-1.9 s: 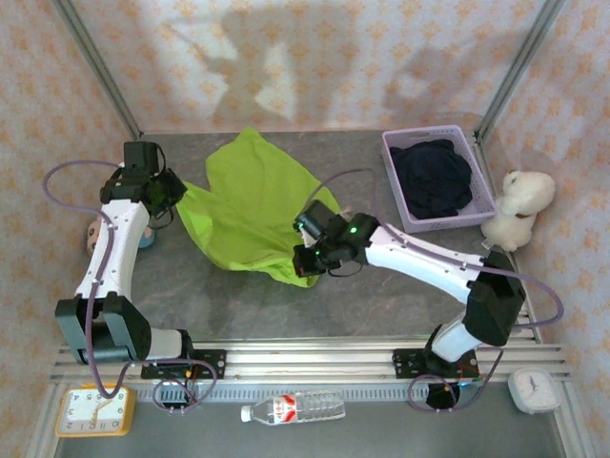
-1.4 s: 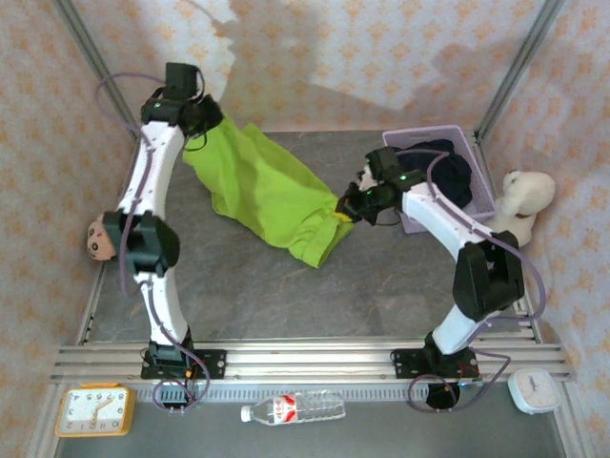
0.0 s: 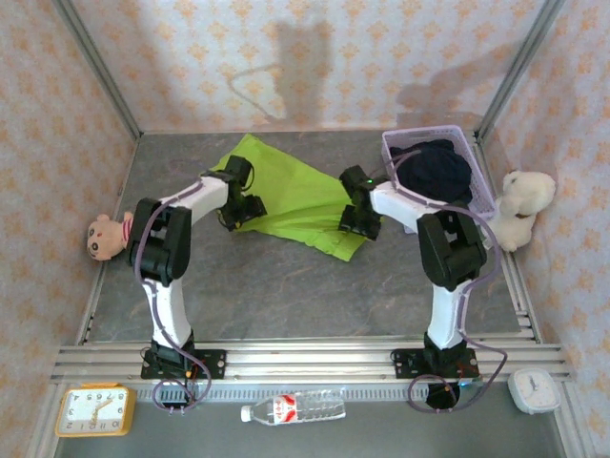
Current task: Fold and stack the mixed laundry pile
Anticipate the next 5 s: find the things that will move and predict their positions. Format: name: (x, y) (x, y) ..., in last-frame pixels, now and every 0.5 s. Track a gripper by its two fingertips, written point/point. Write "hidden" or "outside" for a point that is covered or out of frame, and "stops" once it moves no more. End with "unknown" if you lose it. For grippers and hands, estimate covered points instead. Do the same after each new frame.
lime green shorts: (289, 198) (288, 204) (288, 210) (288, 208) (291, 188) (288, 206) (290, 211) (290, 213) (288, 210) (293, 215) (312, 231)
robot's left gripper: (241, 225)/(260, 216) (224, 226)/(253, 210) (200, 233)/(223, 213) (210, 237)/(218, 231) (220, 193)/(220, 193) (199, 229)/(227, 221) (216, 233)/(241, 223) (244, 211)/(266, 198) (278, 204)/(282, 202) (296, 217)/(296, 217) (331, 222)/(331, 222)
robot's right gripper: (348, 231)/(365, 236) (361, 217)/(387, 226) (351, 229)/(371, 253) (361, 233)/(366, 242) (366, 199)/(367, 200) (380, 214)/(380, 215) (377, 225)/(387, 231) (370, 222)/(393, 246) (372, 215)/(381, 230) (378, 214)/(379, 215) (389, 194)/(390, 194)

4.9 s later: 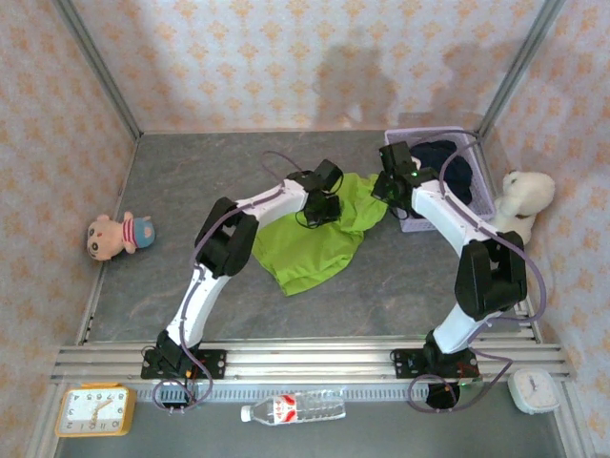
lime green shorts: (315, 231) (303, 232) (292, 232) (286, 232) (284, 230) (281, 229) (317, 228) (321, 229) (322, 230) (308, 233) (295, 236)
robot's left gripper: (331, 220)/(331, 220) (291, 233)/(291, 233) (249, 248)/(267, 244) (228, 217)/(247, 217) (234, 218)/(254, 215) (278, 221)/(291, 215) (315, 228)/(322, 225) (332, 226)/(343, 222) (254, 247)/(254, 247) (254, 255)/(254, 255) (253, 255)/(253, 255)
robot's right gripper: (387, 193)/(389, 194) (387, 198)/(389, 198) (384, 221)/(385, 222) (370, 226)/(398, 243) (355, 221)/(385, 230) (366, 228)/(369, 228) (391, 208)/(395, 208) (391, 202)/(395, 203) (398, 201)/(402, 202) (344, 203)/(348, 203) (276, 199)/(301, 207)

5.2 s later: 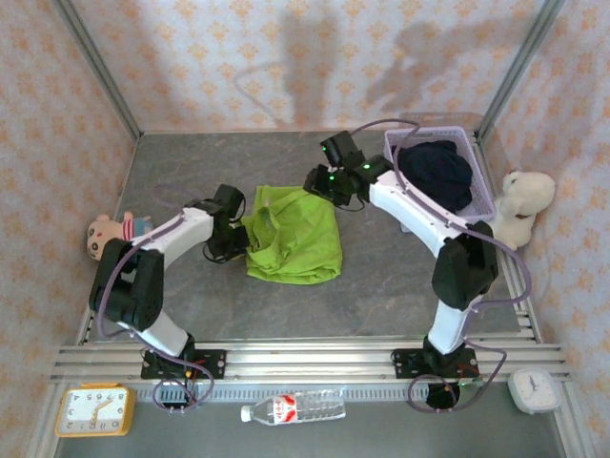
lime green shorts: (294, 237) (294, 237) (295, 239) (301, 235) (305, 232) (307, 232) (309, 233) (296, 225) (236, 194) (208, 181) (194, 178)
robot's left gripper: (239, 254)/(239, 254) (262, 229)/(273, 226) (253, 245)/(259, 244) (261, 194)/(271, 193) (296, 243)/(305, 242) (285, 260)/(292, 261) (284, 230)/(315, 229) (288, 243)/(317, 243) (200, 209)/(229, 212) (161, 205)/(188, 201) (154, 213)/(173, 194)
robot's right gripper: (308, 189)/(322, 194) (315, 214)/(323, 217) (333, 228)/(339, 230) (322, 220)/(329, 224) (322, 216)/(328, 218) (339, 218)/(347, 223) (351, 189)/(374, 202) (363, 190)/(392, 205) (365, 192)/(395, 208) (387, 175)/(415, 193) (416, 158)/(441, 177)

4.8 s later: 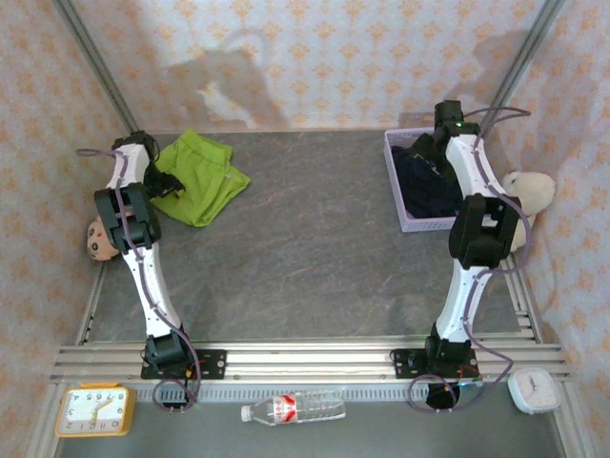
lime green shorts: (195, 178) (192, 177) (188, 177) (181, 162) (168, 163) stops
navy T-shirt: (431, 179) (431, 179) (431, 179) (431, 179) (430, 178) (436, 117) (363, 177) (291, 237) (291, 237) (292, 237) (296, 210)
robot's left gripper: (155, 213)/(177, 199) (168, 191)/(190, 173) (205, 188)/(224, 173) (201, 168)/(212, 146) (187, 165)/(200, 139) (202, 111)/(228, 88) (201, 173)/(229, 151) (207, 223)/(236, 203) (224, 265)/(256, 254) (229, 268)/(238, 265) (250, 207)/(250, 207)
robot's right gripper: (418, 157)/(443, 176) (415, 156)/(440, 175) (413, 155)/(438, 175) (415, 157)/(438, 175) (423, 163)/(423, 163) (449, 90)/(450, 90) (355, 113)/(356, 113) (315, 184)/(331, 192) (323, 259)/(340, 262) (326, 276)/(332, 276) (321, 229)/(321, 229)

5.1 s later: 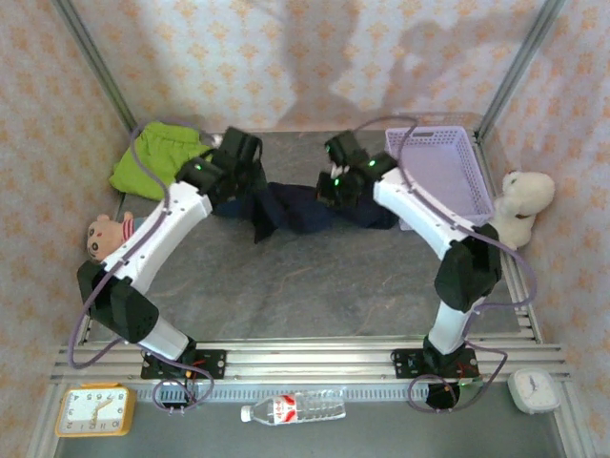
navy T-shirt: (297, 203) (300, 153) (291, 188) (291, 229) (303, 256) (302, 253) (298, 240) (313, 239) stops
lavender plastic basket: (438, 177) (438, 177) (438, 177) (438, 177) (438, 177) (438, 177) (438, 177) (438, 177) (438, 177) (447, 173) (452, 170)
robot's left gripper: (251, 180)/(251, 180) (243, 80)/(243, 80) (176, 51)/(176, 51) (233, 95)/(234, 94) (222, 175)/(247, 169) (232, 245)/(253, 240) (236, 259)/(249, 254) (274, 249)/(292, 239) (245, 224)/(264, 213) (237, 220)/(258, 209) (237, 208)/(258, 203)
robot's right gripper: (321, 200)/(321, 200) (357, 71)/(357, 71) (405, 75)/(405, 75) (352, 98)/(352, 98) (346, 150)/(363, 158) (348, 250)/(363, 256) (337, 212)/(351, 218) (334, 191)/(351, 196) (375, 173)/(391, 180) (411, 155)/(426, 163) (357, 196)/(374, 204)

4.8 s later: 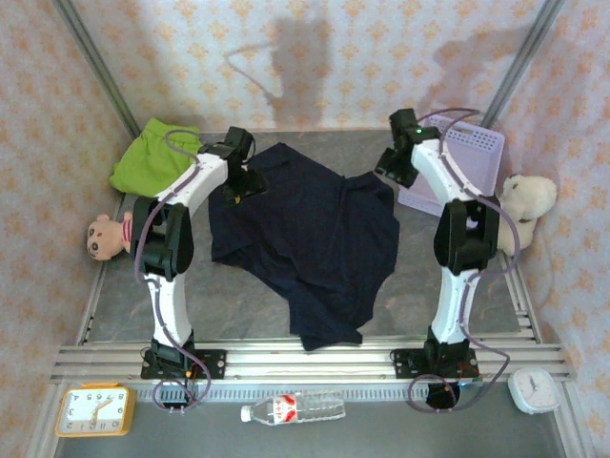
navy T-shirt: (313, 239) (306, 236) (300, 233) (297, 232) (299, 224) (301, 216) (304, 212) (308, 209) stops
robot's left gripper: (240, 199)/(261, 192) (226, 233)/(248, 229) (213, 251)/(236, 247) (229, 206)/(250, 201) (229, 198)/(247, 189) (236, 170)/(249, 155) (234, 172)/(253, 158) (231, 246)/(252, 240) (234, 242)/(250, 237) (245, 233)/(262, 233) (251, 243)/(266, 246)
robot's right gripper: (383, 174)/(399, 182) (357, 218)/(373, 226) (347, 179)/(362, 186) (349, 192)/(364, 199) (363, 191)/(376, 200) (366, 173)/(380, 181) (343, 205)/(358, 211) (362, 183)/(374, 191) stops

